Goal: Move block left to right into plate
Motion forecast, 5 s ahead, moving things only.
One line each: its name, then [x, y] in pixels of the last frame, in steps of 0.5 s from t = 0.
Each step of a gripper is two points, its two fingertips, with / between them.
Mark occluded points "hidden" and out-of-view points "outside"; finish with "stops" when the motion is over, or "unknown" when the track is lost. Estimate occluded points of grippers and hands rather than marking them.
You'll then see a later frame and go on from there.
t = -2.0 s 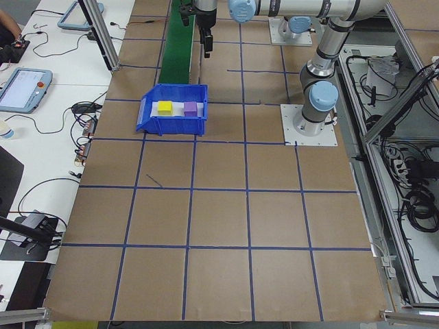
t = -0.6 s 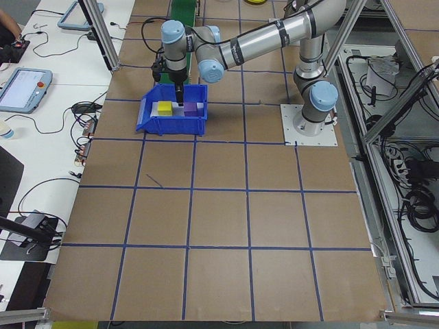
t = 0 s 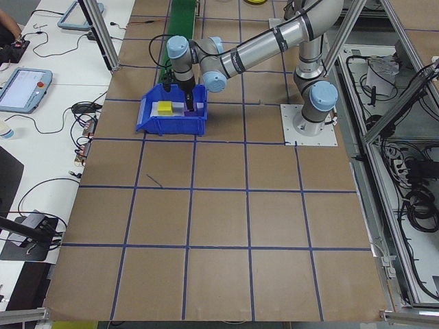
purple block: [191, 109] [189, 109] [188, 108] [187, 84] [185, 59] [181, 63] [178, 68] [178, 65] [178, 61] [178, 59] hidden
black two-finger gripper: [191, 112]/[190, 105] [189, 113]/[189, 105] [188, 114]/[188, 105] [187, 88]/[188, 81] [186, 63]/[188, 55] [182, 67]/[184, 60] [179, 71]/[180, 64] [173, 77]/[174, 70] [167, 82]/[168, 75] [163, 93]/[165, 85] [165, 112]/[165, 104]

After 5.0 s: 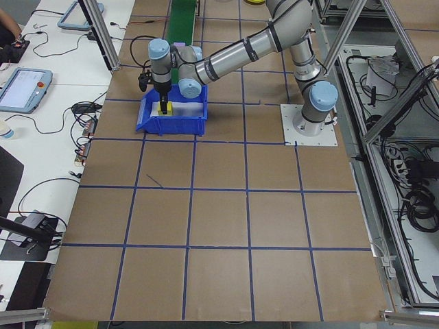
purple block: hidden hidden hidden [180, 40] [181, 36] [182, 33] [182, 29] [183, 25] [183, 22] [184, 18] hidden
yellow block: [165, 108] [167, 94] [169, 79] [171, 67] [173, 67] [176, 68] [177, 66] [178, 61] [178, 57] [179, 53] [179, 49]
black two-finger gripper: [165, 114]/[165, 106] [166, 98]/[167, 90] [167, 82]/[169, 75] [169, 68]/[172, 61] [169, 64]/[172, 58] [170, 61]/[172, 54] [178, 58]/[180, 51] [194, 57]/[196, 49] [209, 55]/[211, 47] [212, 57]/[213, 49] [211, 59]/[211, 52]

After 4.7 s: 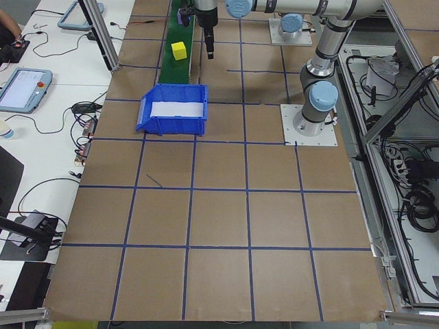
yellow block: [179, 51] [179, 47] [180, 43] [180, 39] [181, 36] [182, 32] [182, 28] [182, 25] [183, 21] [184, 18] [185, 14]

